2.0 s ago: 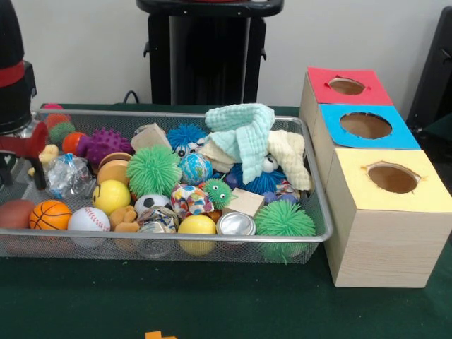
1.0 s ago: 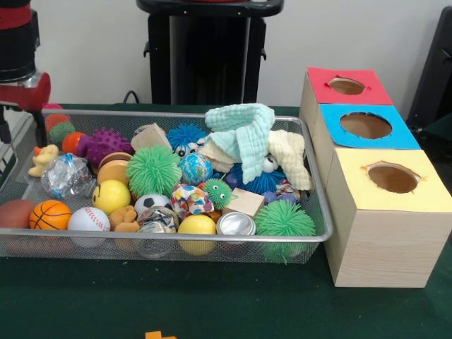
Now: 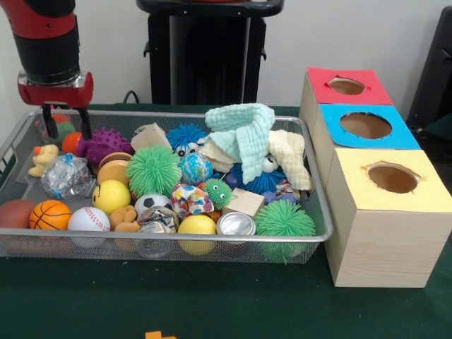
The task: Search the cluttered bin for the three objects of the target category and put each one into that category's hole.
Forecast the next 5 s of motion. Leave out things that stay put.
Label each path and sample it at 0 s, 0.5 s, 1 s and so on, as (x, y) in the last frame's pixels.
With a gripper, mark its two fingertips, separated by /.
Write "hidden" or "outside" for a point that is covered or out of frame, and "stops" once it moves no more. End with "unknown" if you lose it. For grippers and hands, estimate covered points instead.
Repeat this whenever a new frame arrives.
crushed clear plastic bottle: (67, 177) (67, 177) (67, 177) (67, 177) (66, 189) (66, 190) (64, 186) (64, 191) stops
crushed soda can: hidden hidden hidden hidden (74, 174) (73, 174) (64, 171) stops
red-orange ball: (75, 144) (75, 144) (75, 144) (75, 144) (73, 151) (73, 152) (66, 149) (71, 145) stops
gripper: (79, 141)/(54, 140) (78, 143)/(53, 142) (77, 142)/(53, 141) (80, 145)/(57, 144) (88, 179)/(66, 178) (86, 180)/(63, 179) (77, 174)/(54, 172) (60, 154)/(36, 152) (60, 157)/(36, 155) (77, 166)/(54, 165) (81, 169)/(58, 168)

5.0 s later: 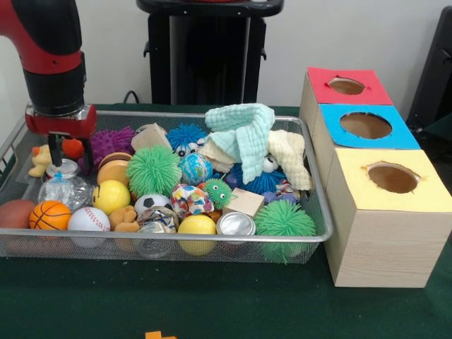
gripper: (81, 169)/(58, 168) (80, 173)/(57, 171) (78, 176)/(55, 174) (63, 186)/(39, 184) (43, 196)/(18, 192) (31, 198)/(4, 194) (38, 192)/(12, 188) (43, 188)/(18, 184) (60, 190)/(34, 186) (87, 187)/(66, 186) (90, 196)/(90, 196)

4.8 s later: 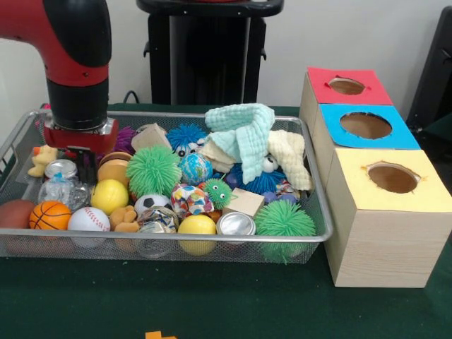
crushed clear plastic bottle: (64, 194) (52, 206) (49, 208) (49, 206) (46, 199) (42, 193) stops
crushed soda can: (61, 172) (59, 177) (57, 178) (57, 177) (59, 175) (62, 173) (64, 171) (67, 168) (66, 168) (65, 168) (64, 162)
purple spiky toy: (112, 145) (112, 145) (112, 145) (112, 145) (112, 145) (113, 144) (114, 143) (115, 139) (115, 139) stops
toy hamburger: (115, 170) (115, 172) (115, 172) (115, 172) (115, 172) (114, 172) (112, 170) (112, 165) (112, 163) (113, 162) (113, 159)
yellow smiley ball: (109, 197) (105, 201) (104, 201) (106, 199) (113, 198) (122, 197) (121, 196) (114, 194) stops
gripper: (84, 184)/(84, 184) (72, 209)/(72, 209) (69, 211)/(69, 211) (70, 210)/(70, 210) (84, 202)/(81, 202) (99, 202)/(75, 199) (103, 199)/(80, 196) (105, 192)/(82, 189) (103, 193)/(80, 190) (103, 195)/(80, 192) (102, 188)/(80, 186)

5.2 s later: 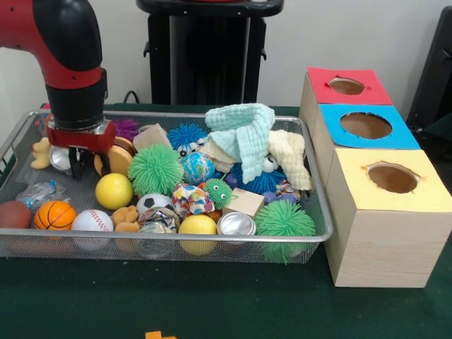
purple spiky toy: (117, 134) (117, 132) (116, 135) (112, 139) stops
toy hamburger: (114, 157) (113, 157) (113, 160) (111, 165) stops
gripper: (98, 182)/(76, 179) (95, 180)/(73, 177) (95, 183)/(73, 181) (71, 181)/(49, 178) (45, 175)/(23, 172) (45, 179)/(22, 176) (55, 188)/(31, 187) (64, 192)/(38, 192) (62, 193)/(35, 192) (54, 195)/(28, 194) (37, 193)/(11, 190)

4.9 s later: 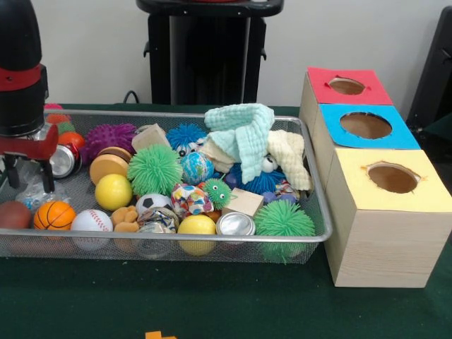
yellow smiley ball: (113, 192) (113, 192) (113, 192) (115, 192) (122, 191) (120, 191) (117, 191) stops
small orange basketball: (55, 220) (55, 220) (59, 218) (66, 213) (78, 205) (72, 204) (58, 214) (49, 219) stops
white baseball: (93, 230) (93, 230) (93, 231) (95, 229) (107, 222) (103, 222) (95, 224) (89, 225) stops
gripper: (41, 193)/(15, 190) (30, 197)/(4, 193) (49, 205)/(22, 206) (81, 204)/(56, 213) (96, 211)/(75, 225) (91, 203)/(70, 216) (73, 180)/(51, 192) (72, 169)/(50, 181) (67, 164)/(44, 175) (60, 162)/(37, 173) (52, 160)/(29, 171)

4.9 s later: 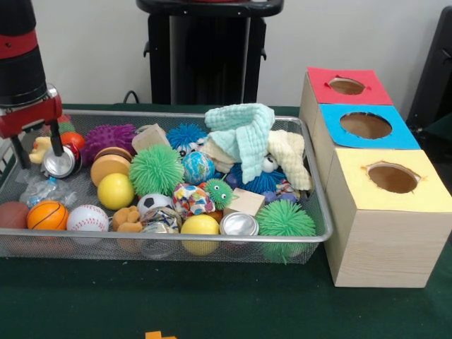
crushed soda can: (61, 161) (61, 161) (63, 163) (65, 164) (64, 164) (61, 165) (66, 170) (69, 176) stops
yellow plush duck: (41, 150) (41, 151) (43, 155) (45, 157) (45, 157) (44, 157) (45, 158) (48, 156) (53, 155) stops
gripper: (53, 160)/(29, 170) (51, 173)/(27, 183) (60, 180)/(38, 189) (68, 183)/(46, 192) (67, 183)/(45, 192) (52, 181)/(42, 185) (28, 178)/(28, 178) (44, 168)/(25, 172) (63, 174)/(40, 180) (63, 176)/(40, 181) (62, 170)/(38, 175)

